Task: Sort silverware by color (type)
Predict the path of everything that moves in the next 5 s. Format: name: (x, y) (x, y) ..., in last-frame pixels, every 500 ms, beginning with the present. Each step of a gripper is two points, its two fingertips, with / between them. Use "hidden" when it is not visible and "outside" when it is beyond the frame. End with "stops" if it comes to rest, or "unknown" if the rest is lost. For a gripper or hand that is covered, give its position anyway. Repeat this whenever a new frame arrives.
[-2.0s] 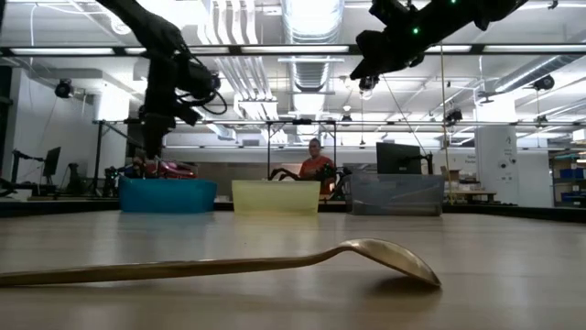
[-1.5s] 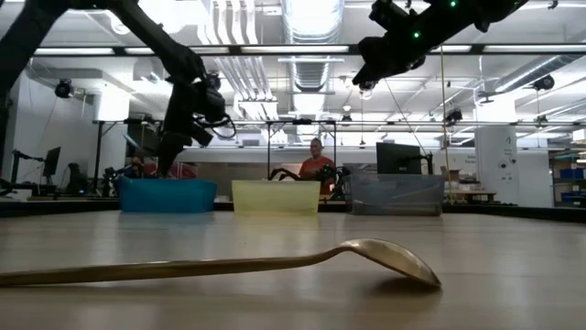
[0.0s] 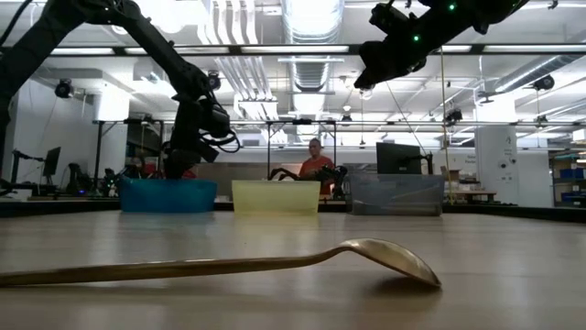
robot's left gripper: (169, 189)/(169, 189) (169, 189)/(169, 189) (169, 189)/(169, 189) (168, 188)/(169, 189) (186, 163)/(190, 163) (225, 127)/(228, 123) (227, 97)/(227, 89) (235, 98)/(233, 91) (249, 86)/(240, 71) (262, 194)/(249, 207) (255, 245)/(249, 274)
robot's right gripper: (355, 87)/(359, 86) (355, 87)/(359, 86) (355, 87)/(359, 86) (356, 90)/(360, 89) (356, 89)/(360, 89) (356, 89)/(360, 88) (348, 86)/(352, 87) (348, 16)/(347, 26) outside outside outside

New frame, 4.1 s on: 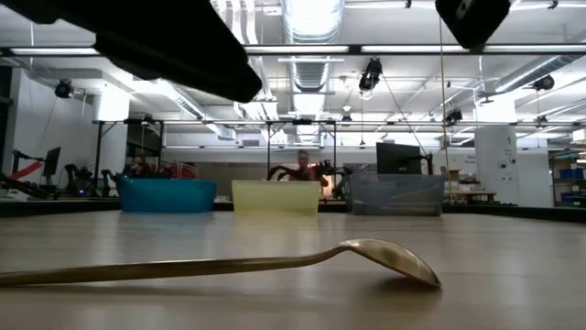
gold spoon: (247, 264) (247, 264) (244, 263) (216, 254) (190, 198) hidden hidden hidden (196, 5) (208, 7) (227, 13)
robot's left gripper: (249, 80)/(238, 61) (259, 219)/(250, 242) (250, 251)/(243, 281) (224, 283)/(222, 297) (205, 219)/(205, 220) (211, 1)/(211, 0) outside outside outside outside outside

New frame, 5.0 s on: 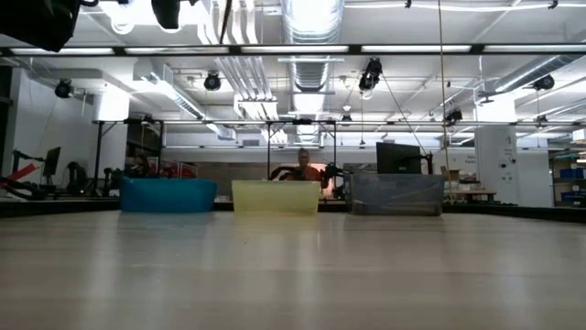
gold spoon: (227, 13) (265, 22) (263, 72) (274, 129) (277, 146) (281, 167) hidden hidden hidden hidden hidden
yellow plastic bin: (276, 197) (276, 197) (276, 197) (276, 197) (276, 197) (277, 197) (287, 197) stops
robot's left gripper: outside (234, 10)/(246, 2) (250, 30)/(257, 28) (216, 54)/(218, 52) (181, 60)/(184, 60) (184, 68)/(186, 67) (188, 76)/(191, 76) (188, 77)/(191, 77) (188, 78)/(191, 77) (188, 78)/(191, 77) (185, 94)/(187, 92)
robot's right gripper: outside outside (256, 57)/(256, 57) (261, 118)/(262, 118) (264, 135)/(264, 135) (272, 165)/(272, 164) (273, 188)/(273, 188) (267, 184)/(267, 184) (266, 187)/(267, 186) (264, 176)/(268, 174) (254, 148)/(256, 148)

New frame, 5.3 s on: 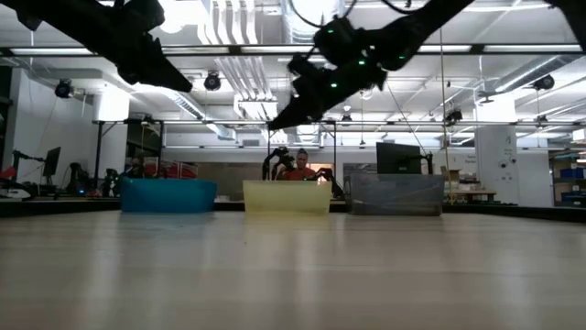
robot's left gripper: (189, 90)/(190, 89) (194, 85)/(195, 83) (207, 85)/(208, 84) (225, 82)/(226, 81) (230, 91)/(232, 90) stops
robot's right gripper: (267, 128)/(268, 128) (315, 132)/(316, 131) (350, 141)/(351, 141) (357, 137)/(359, 137) (388, 154)/(390, 155) (394, 183)/(397, 182) (401, 198)/(407, 195) (403, 206)/(407, 204) (405, 205)/(406, 204) (404, 200)/(405, 199) (396, 199)/(398, 198)

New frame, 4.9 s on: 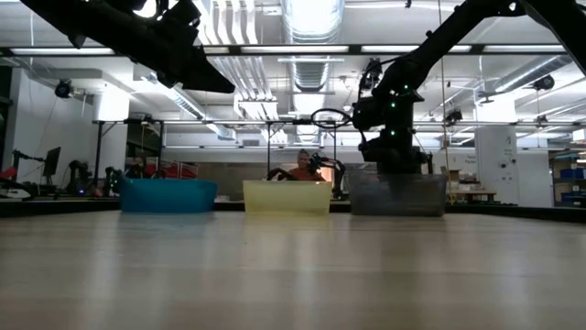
robot's left gripper: (231, 90)/(232, 89) (231, 90)/(232, 89) (230, 91)/(232, 90) (230, 90)/(232, 89) (222, 91)/(223, 90) (201, 85)/(201, 84) (185, 95)/(186, 94) (184, 95)/(185, 94) (184, 95)/(185, 94) (169, 96)/(169, 95) (152, 103)/(151, 100)
robot's right gripper: (396, 199)/(399, 198) (396, 198)/(399, 198) (396, 199)/(398, 198) (393, 198)/(397, 197) (372, 170)/(376, 170) (330, 118)/(333, 120) (345, 147)/(348, 149) (403, 184)/(408, 184) (403, 184)/(407, 184) (370, 170)/(373, 170) (359, 160)/(360, 162)

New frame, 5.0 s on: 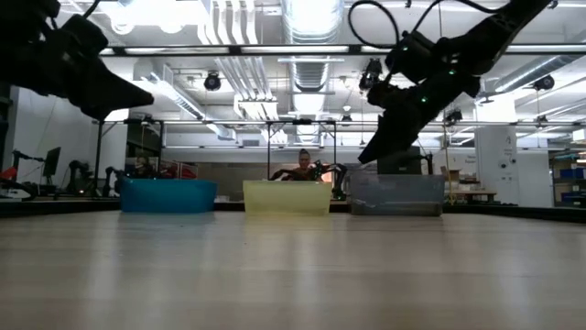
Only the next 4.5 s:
robot's left gripper: (152, 103)/(151, 100) (143, 99)/(140, 96) (145, 103)/(142, 100) stops
robot's right gripper: (359, 160)/(360, 162) (390, 136)/(390, 137) (421, 118)/(420, 119) (426, 135)/(425, 137) (432, 155)/(432, 157) (447, 160)/(448, 162) (451, 106)/(449, 107) (455, 105)/(453, 106) stops

